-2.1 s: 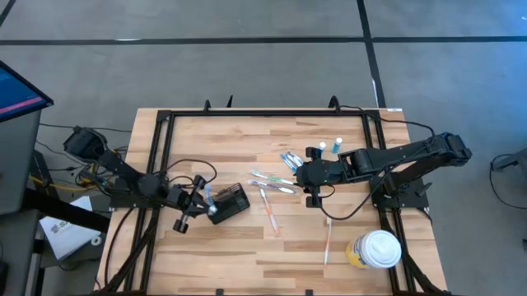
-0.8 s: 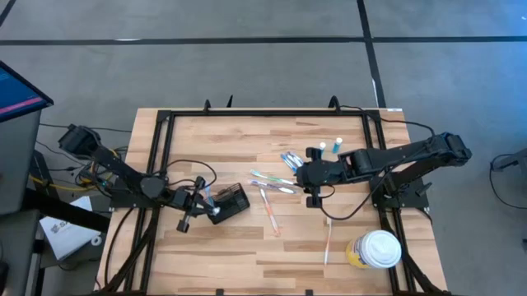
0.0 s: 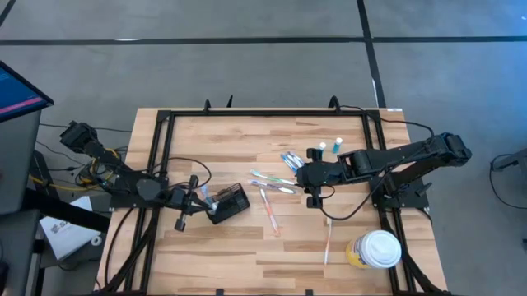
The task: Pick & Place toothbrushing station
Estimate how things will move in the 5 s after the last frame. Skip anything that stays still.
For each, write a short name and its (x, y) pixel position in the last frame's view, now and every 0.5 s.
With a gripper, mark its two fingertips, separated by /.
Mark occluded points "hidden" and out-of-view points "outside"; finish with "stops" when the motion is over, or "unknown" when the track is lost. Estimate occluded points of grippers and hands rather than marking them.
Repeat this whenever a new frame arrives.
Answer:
robot's left gripper: (213, 209)/(213, 209) (213, 209)/(213, 209) (213, 209)/(213, 209) (213, 207)/(212, 211) (212, 203)/(209, 211) (206, 198)/(204, 206) (214, 178)/(213, 185) (219, 152)/(220, 157) stops
robot's right gripper: (295, 184)/(296, 177) (295, 184)/(296, 177) (295, 184)/(296, 177) (295, 184)/(296, 177) (295, 184)/(296, 177) (295, 184)/(296, 177) (295, 184)/(295, 177) (291, 185)/(292, 178) (275, 193)/(277, 187) (271, 198)/(273, 193) (267, 198)/(269, 194)

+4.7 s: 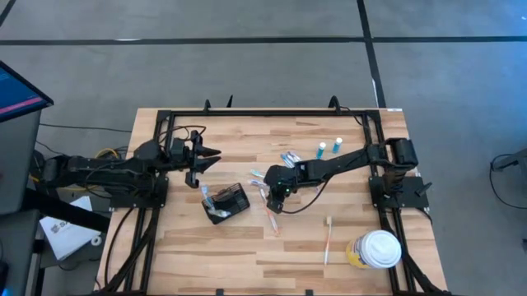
robot's right gripper: (267, 198)/(269, 193) (268, 201)/(270, 196) (265, 206)/(267, 201) (266, 211)/(268, 207) (268, 214)/(269, 211) (267, 213)/(267, 212) (267, 215)/(267, 213) (266, 219)/(266, 216) (268, 225)/(268, 220) (266, 222)/(267, 213) (265, 219)/(267, 211)

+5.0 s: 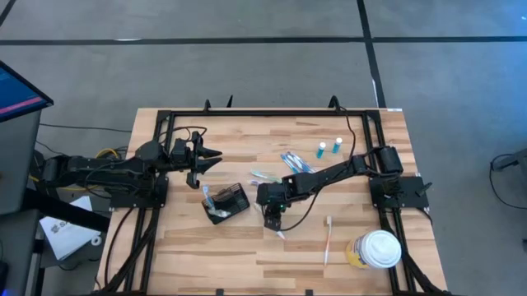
wrapped orange toothbrush: (270, 221) (267, 222) (268, 214) (269, 213) (270, 202) (265, 194) (257, 190) (249, 186) stops
robot's right gripper: (265, 219)/(267, 211) (265, 222)/(266, 215) (264, 215)/(264, 215) (265, 211)/(265, 211) (267, 203)/(267, 203) (265, 185)/(265, 185) (266, 187)/(266, 187) (262, 196)/(262, 196) (260, 208)/(261, 202) (254, 206)/(256, 196) (250, 201)/(252, 191)

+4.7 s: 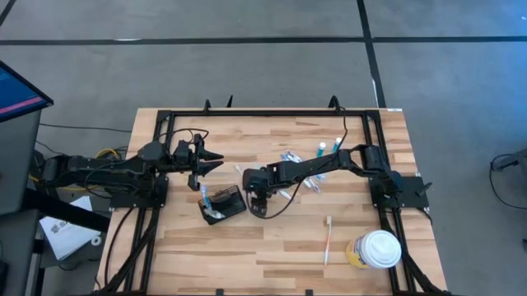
wrapped orange toothbrush: (245, 185) (245, 185) (245, 184) (245, 184) (243, 184) (245, 172) (246, 152) (240, 151) (233, 155) (227, 157) (225, 158)
robot's left gripper: (224, 157)/(224, 162) (224, 157)/(224, 162) (224, 157)/(224, 162) (224, 157)/(224, 162) (224, 157)/(224, 162) (224, 157)/(224, 161) (224, 157)/(224, 161) (223, 155)/(223, 159) (219, 149)/(219, 154) (216, 149)/(215, 154) (223, 152)/(222, 162)
robot's right gripper: (253, 203)/(255, 193) (250, 200)/(253, 190) (250, 201)/(253, 191) (252, 199)/(255, 192) (255, 192)/(256, 191) (259, 178)/(259, 177) (263, 159)/(263, 159) (260, 156)/(261, 156) (252, 163)/(252, 163) (247, 165)/(247, 165) (246, 167)/(246, 166)

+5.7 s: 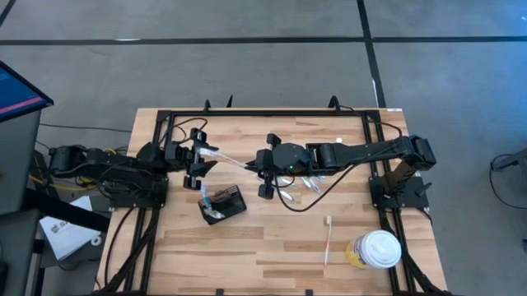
wrapped orange toothbrush: (225, 158) (225, 157) (225, 157) (225, 160) (223, 163) (215, 169) (205, 181) (202, 191) (200, 197) (199, 199) (198, 201)
robot's left gripper: (219, 149)/(217, 160) (231, 151)/(230, 162) (231, 151)/(229, 162) (230, 157)/(230, 158) (227, 159)/(227, 160) (217, 162)/(217, 163) (207, 182)/(206, 183) (207, 192)/(207, 193) (201, 196)/(200, 197) (203, 200)/(203, 201) (204, 202)/(203, 203)
robot's right gripper: (246, 167)/(246, 166) (246, 166)/(246, 165) (245, 165)/(246, 165) (245, 166)/(246, 165) (246, 174)/(246, 167) (253, 179)/(254, 170) stops

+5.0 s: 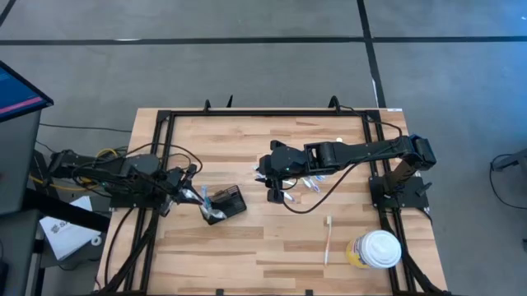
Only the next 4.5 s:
wrapped orange toothbrush: (198, 201) (199, 204) (200, 205) (202, 206) (205, 207) stops
robot's left gripper: (204, 202)/(203, 203) (205, 206)/(205, 207) (207, 208)/(206, 209) (208, 209)/(208, 210) (211, 210)/(210, 212) (212, 210)/(210, 213) (211, 211)/(210, 214) (211, 211)/(210, 214) (212, 210)/(210, 214) (212, 208)/(205, 217)

